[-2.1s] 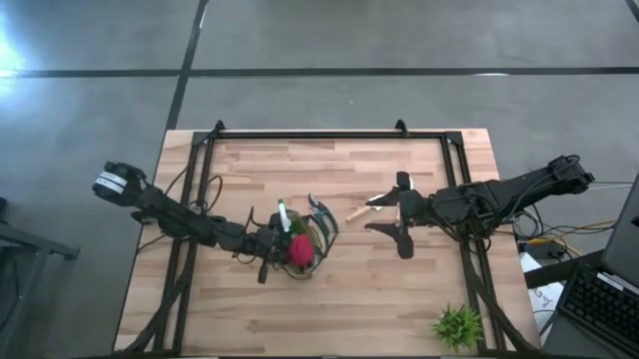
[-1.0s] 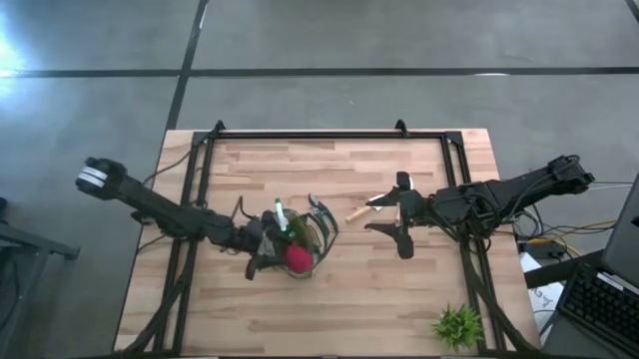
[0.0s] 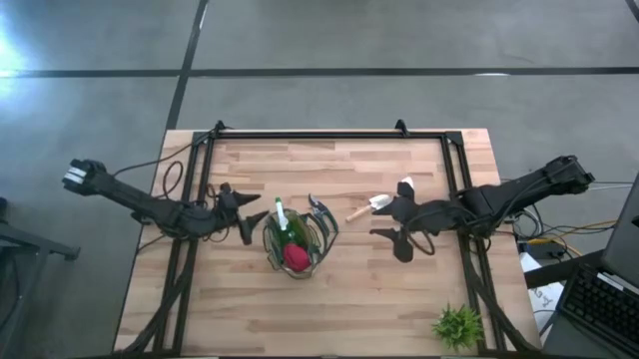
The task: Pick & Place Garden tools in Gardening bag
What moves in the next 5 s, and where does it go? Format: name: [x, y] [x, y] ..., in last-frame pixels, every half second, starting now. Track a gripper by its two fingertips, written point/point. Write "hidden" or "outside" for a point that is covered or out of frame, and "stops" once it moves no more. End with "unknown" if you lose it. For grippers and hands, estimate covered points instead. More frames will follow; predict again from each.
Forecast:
robot's left gripper: [261, 197]/[269, 212] [263, 209]/[270, 221] [270, 208]/[277, 222] [267, 223]/[268, 239] [272, 238]/[273, 254] [285, 228]/[285, 244] [284, 230]/[284, 246] [281, 229]/[281, 245] [277, 223]/[277, 239] [268, 210]/[270, 226] [267, 204]/[270, 220]
robot's right gripper: [371, 230]/[372, 215] [370, 221]/[373, 208] [370, 218]/[372, 205] [371, 218]/[374, 206] [372, 218]/[374, 206] [371, 218]/[373, 207] [374, 218]/[376, 207] [369, 224]/[371, 215] [356, 218]/[359, 210] [350, 214]/[354, 208] [336, 215]/[340, 208]

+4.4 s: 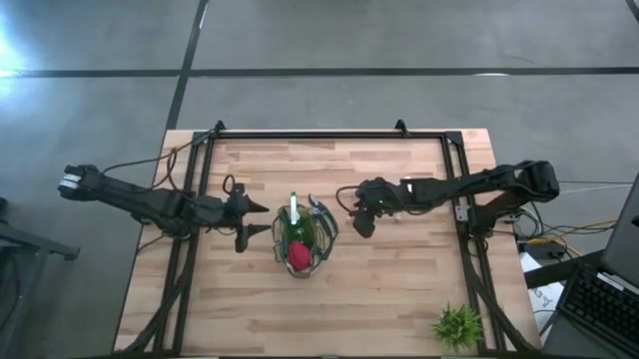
pruning shears: [323, 213] [323, 213] [323, 213] [323, 216] [326, 211] [335, 197] [343, 191] [344, 174] [331, 188] [330, 211] [329, 215]
robot's left gripper: [269, 211]/[271, 227] [267, 204]/[270, 220] [266, 204]/[270, 220] [266, 204]/[269, 220] [266, 204]/[269, 220] [266, 204]/[270, 220] [269, 201]/[272, 217] [278, 201]/[279, 219] [299, 206]/[299, 227] [327, 211]/[325, 233] [330, 205]/[327, 227]
robot's right gripper: [351, 214]/[354, 207] [338, 213]/[343, 207] [329, 218]/[333, 212] [331, 220]/[334, 215] [339, 206]/[340, 205] [350, 190]/[351, 189] [357, 188]/[358, 186] [356, 169]/[356, 167] [342, 184]/[343, 182] [334, 208]/[335, 205] [334, 213]/[334, 210]

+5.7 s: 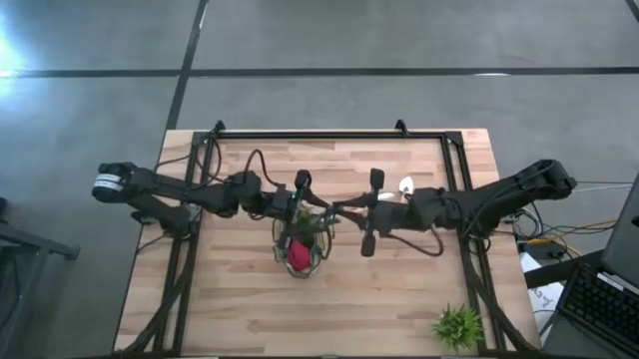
pruning shears: [329, 215] [345, 203] [342, 196] [326, 203] [322, 204] [322, 204] [322, 205] [309, 203] [295, 201] [290, 201] [286, 200]
robot's left gripper: [333, 209]/[328, 230] [328, 206]/[320, 224] [331, 209]/[321, 228] [337, 199]/[330, 221] [339, 205]/[331, 226] [338, 213]/[337, 217] [339, 214]/[337, 219] [322, 211]/[321, 215] [292, 204]/[290, 207] [280, 192]/[278, 193] [284, 190]/[281, 190]
robot's right gripper: [333, 209]/[333, 207] [360, 191]/[360, 189] [356, 186]/[357, 184] [337, 200]/[338, 197] [332, 197]/[333, 195] [332, 198]/[332, 195] [338, 198]/[344, 184] [367, 194]/[375, 177] [366, 202]/[374, 187] [363, 205]/[371, 191] [362, 206]/[369, 192]

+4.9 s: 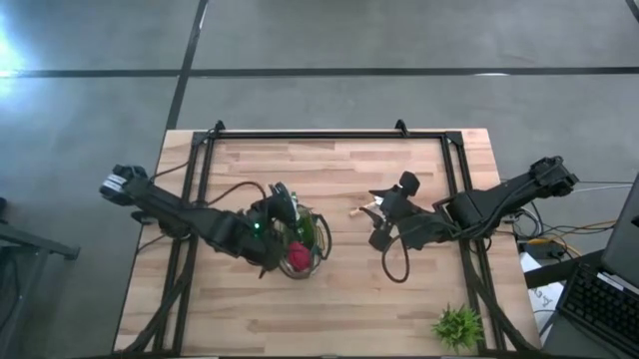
pruning shears: [286, 200] [286, 196] [285, 195] [285, 195] [287, 194] [291, 194] [291, 196] [291, 197] [295, 206] [303, 221] [310, 236]
robot's left gripper: [284, 193]/[281, 194] [285, 188]/[282, 188] [284, 186]/[281, 186] [284, 186]/[282, 186] [287, 185]/[284, 185] [291, 184]/[288, 185] [292, 185]/[290, 185] [292, 184]/[289, 184] [294, 184]/[288, 185] [274, 165]/[274, 175] [252, 165]/[259, 179]
robot's right gripper: [362, 207]/[370, 193] [358, 208]/[364, 194] [343, 228]/[344, 212] [339, 214]/[340, 199] [339, 219]/[339, 204] [319, 216]/[320, 202] [301, 202]/[303, 189] [295, 198]/[296, 192] [297, 198]/[298, 194] [311, 195]/[312, 192] [316, 242]/[315, 238]

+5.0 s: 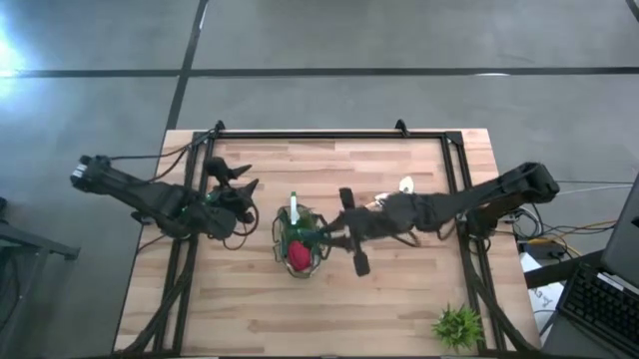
red cloth bundle: [299, 255] [299, 255] [299, 255] [301, 251] [302, 250] [301, 251] [304, 248] [308, 244] [311, 241] stops
pruning shears: [310, 236] [312, 280] [294, 292] [292, 270] [295, 272] [295, 273] [295, 268] [295, 263] [296, 259] stops
robot's left gripper: [252, 165]/[259, 179] [261, 176]/[269, 189] [273, 193]/[279, 207] [273, 193]/[279, 208] [273, 193]/[279, 207] [272, 193]/[279, 207] [273, 193]/[279, 207] [273, 193]/[279, 207] [273, 193]/[279, 207] [283, 216]/[284, 232] [277, 236]/[277, 251]
robot's right gripper: [316, 242]/[315, 238] [317, 281]/[316, 277] [298, 294]/[297, 290] [296, 273]/[295, 269] [299, 273]/[298, 269] [299, 275]/[298, 271] [294, 268]/[293, 264] [297, 267]/[296, 263] [300, 265]/[300, 261] [300, 260]/[300, 257] [300, 259]/[300, 255]

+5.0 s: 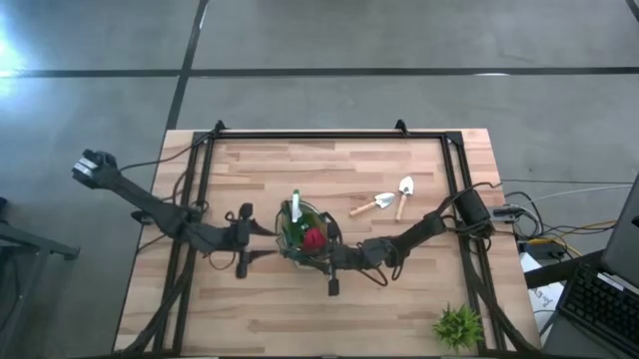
robot's left gripper: [277, 236]/[277, 251] [281, 247]/[279, 260] [294, 253]/[292, 266] [293, 256]/[292, 264] [293, 257]/[292, 262] [293, 255]/[293, 261] [297, 248]/[297, 254] [305, 252]/[304, 258] [307, 251]/[307, 257] [306, 246]/[305, 257] [308, 245]/[307, 258]
robot's right gripper: [300, 259]/[300, 255] [299, 258]/[299, 254] [299, 259]/[299, 255] [299, 260]/[299, 257] [299, 261]/[299, 254] [300, 261]/[300, 245] [310, 245]/[313, 229] stops

